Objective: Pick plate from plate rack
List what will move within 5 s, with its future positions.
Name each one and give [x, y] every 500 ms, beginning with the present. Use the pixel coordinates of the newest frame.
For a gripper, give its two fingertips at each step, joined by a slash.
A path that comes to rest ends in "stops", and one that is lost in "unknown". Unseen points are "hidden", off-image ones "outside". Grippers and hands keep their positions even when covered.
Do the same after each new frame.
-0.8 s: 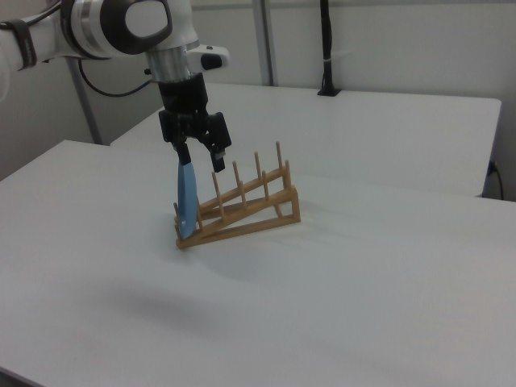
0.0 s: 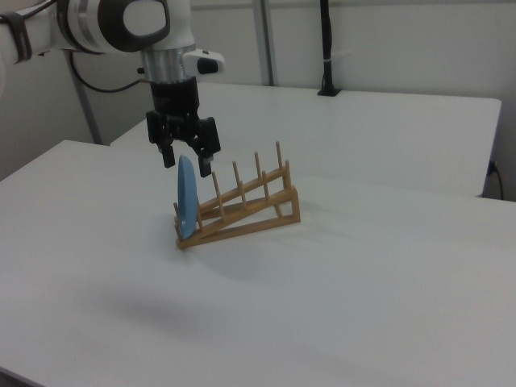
blue plate: [188, 197] [188, 197] [188, 197] [188, 197] [187, 195] [185, 192] [179, 188] [164, 182] [156, 185] [189, 235] [220, 281]
black robot gripper: [169, 166]/[206, 175] [169, 165]/[206, 173] [168, 158]/[199, 157] [166, 151]/[191, 140] [171, 152]/[190, 144] [176, 155]/[191, 153] [179, 157]/[191, 160] [179, 158]/[187, 161] [183, 168]/[190, 172] [217, 230]/[230, 235] [248, 284]/[267, 291]

